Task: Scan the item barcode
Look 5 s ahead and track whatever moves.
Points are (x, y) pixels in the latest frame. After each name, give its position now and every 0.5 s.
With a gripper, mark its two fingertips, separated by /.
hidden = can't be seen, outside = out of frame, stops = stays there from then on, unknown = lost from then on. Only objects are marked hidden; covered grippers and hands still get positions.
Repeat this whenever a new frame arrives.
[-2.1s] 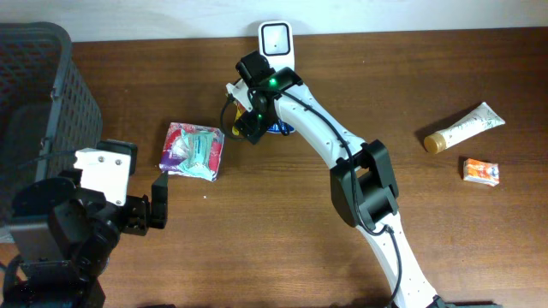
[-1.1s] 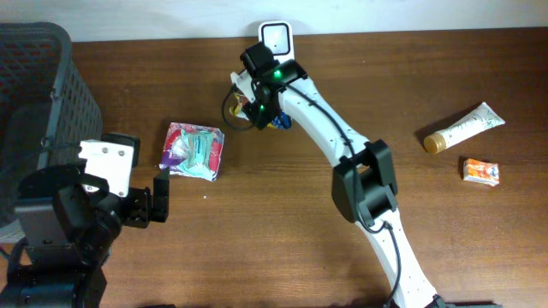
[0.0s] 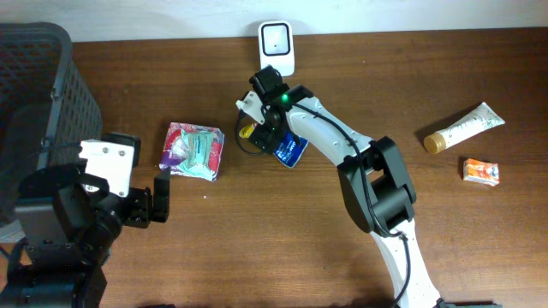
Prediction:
yellow, orange and blue snack bag: (277, 139) (284, 129) (295, 127) (332, 117) (380, 83) (297, 46) (283, 42) (285, 51) (290, 62) (289, 65) (284, 63)
robot's right gripper: (261, 145)/(279, 117) (260, 143)/(260, 143) (289, 129)/(289, 129) (301, 153)/(301, 153) (397, 108)/(397, 107) (297, 13)/(297, 13) (280, 31)/(280, 31) (276, 37)/(276, 37) (279, 51)/(279, 51) (277, 58)/(277, 58) (273, 51)/(273, 51)

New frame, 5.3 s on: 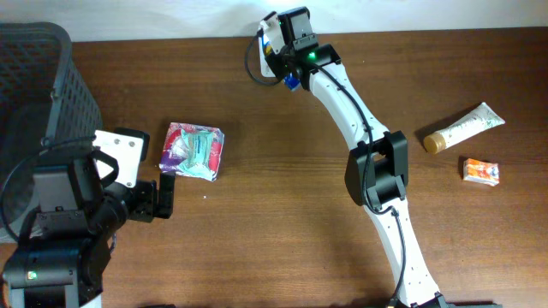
yellow, orange and blue snack bag: (282, 62) (388, 103) (495, 143) (483, 149) (474, 154) stops
teal wipes packet: (194, 151) (194, 151) (194, 151) (194, 151) (194, 151) (196, 153) (232, 125) (268, 90) (269, 102) (251, 144) (251, 144)
robot's left gripper: (117, 168)/(172, 176) (117, 168)/(172, 177) (117, 165)/(172, 174) (117, 165)/(172, 174) (54, 211)/(129, 208) (56, 216)/(130, 213) (56, 216)/(130, 213) (61, 215)/(133, 212) (65, 211)/(135, 208) stops
robot's right gripper: (276, 53)/(276, 53) (447, 43)/(447, 43) (487, 133)/(487, 133) (416, 90)/(450, 90) (211, 143)/(226, 130) (194, 149)/(207, 138) (219, 118)/(219, 118) (281, 62)/(281, 63) (268, 88)/(268, 88) (291, 149)/(297, 147) (278, 182)/(302, 145)

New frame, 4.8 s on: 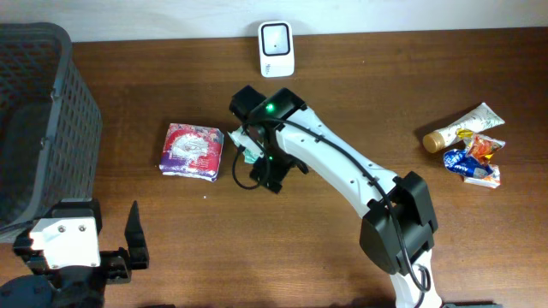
teal wipes packet: (251, 144) (251, 144) (249, 144) (247, 144) (247, 142) (254, 158) (253, 166) (250, 169) (246, 154) (240, 126) (269, 132)
robot's left gripper: (63, 208)/(134, 205) (63, 208)/(134, 205) (62, 208)/(133, 205) (63, 208)/(133, 205) (75, 202)/(143, 203) (212, 146)/(231, 189) (224, 136)/(232, 175) (244, 156)/(245, 172) (235, 157)/(235, 158) (226, 122)/(227, 122) (256, 129)/(256, 128)
robot's right gripper: (273, 188)/(294, 156) (277, 184)/(299, 148) (252, 178)/(271, 145) (260, 154)/(260, 153) (267, 153)/(267, 153) (269, 175)/(269, 174) (266, 183)/(266, 183) (266, 183)/(266, 183) (282, 169)/(268, 136) (282, 127)/(301, 109) (326, 127)/(327, 105)

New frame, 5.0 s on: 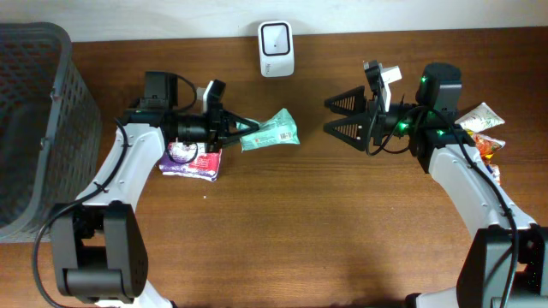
teal wipes packet: (269, 132) (277, 125) (285, 119) (291, 118) (292, 121) (289, 110) (281, 88) (269, 63) (258, 38) stops
robot's left gripper: (256, 129)/(256, 128) (266, 127)/(266, 126) (252, 94)/(253, 94) (281, 114)/(282, 115) (282, 117)/(282, 117) (275, 98)/(292, 130) (153, 96)/(210, 127) (146, 100)/(202, 123) (138, 106)/(195, 127) stops
robot's right gripper: (326, 127)/(327, 105) (303, 136)/(306, 110) (321, 124)/(329, 105) (300, 137)/(301, 97) (296, 138)/(293, 109) (294, 123)/(293, 121) (275, 54)/(275, 54) (268, 31)/(268, 31) (260, 43)/(260, 42) (261, 32)/(261, 32) (263, 34)/(263, 34)

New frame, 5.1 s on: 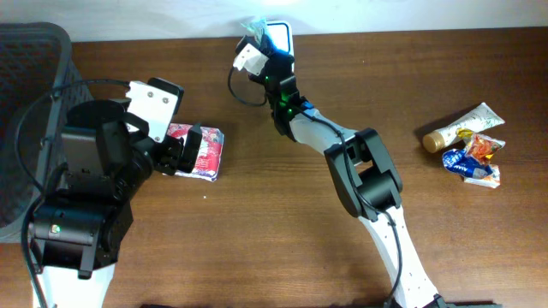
teal wipes packet: (259, 35) (349, 48) (463, 65) (465, 96) (439, 131) (414, 166) stops
red and purple soft pack: (192, 151) (192, 151) (192, 151) (192, 151) (192, 151) (192, 151) (189, 153) (226, 140) (299, 123) (317, 132) (313, 131)
robot's left gripper: (141, 105)/(196, 125) (141, 104)/(196, 125) (141, 101)/(197, 122) (142, 102)/(198, 123) (133, 106)/(191, 125) (79, 147)/(149, 155) (80, 149)/(150, 157) (80, 149)/(150, 157) (132, 130)/(186, 142) (143, 127)/(195, 140) (143, 123)/(196, 136)
robot's right gripper: (261, 40)/(261, 39) (273, 43)/(273, 43) (453, 35)/(454, 35) (472, 142)/(481, 153) (408, 77)/(450, 75) (233, 146)/(256, 133) (207, 156)/(226, 148) (210, 152)/(210, 152) (299, 107)/(299, 107) (326, 141)/(360, 139) (323, 137)/(323, 137)

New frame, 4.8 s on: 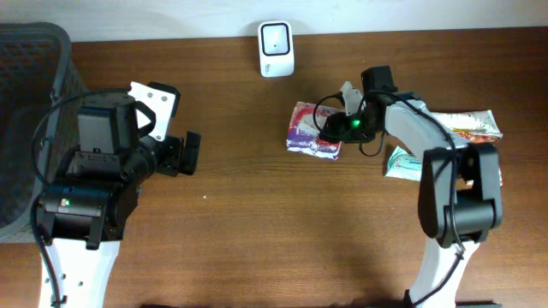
red and purple soft pack: (315, 131) (321, 97) (315, 86) (298, 98) (290, 86) (278, 87) (270, 88) (262, 89) (258, 89) (269, 91) (280, 93)
robot's left gripper: (143, 123)/(196, 136) (143, 123)/(196, 136) (142, 123)/(196, 134) (190, 103)/(234, 118) (258, 85)/(271, 102) (254, 85)/(266, 96) (258, 88)/(258, 88) (224, 88)/(224, 88) (235, 93)/(235, 93) (234, 92)/(234, 92) (209, 70)/(203, 50)
robot's right gripper: (322, 137)/(340, 136) (327, 107)/(327, 107) (315, 92)/(315, 92) (317, 104)/(317, 104) (303, 90)/(303, 90) (289, 96)/(289, 96) (287, 91)/(296, 85) (304, 112)/(335, 83) (278, 116)/(297, 71) (268, 115)/(270, 96) (269, 108)/(269, 108)

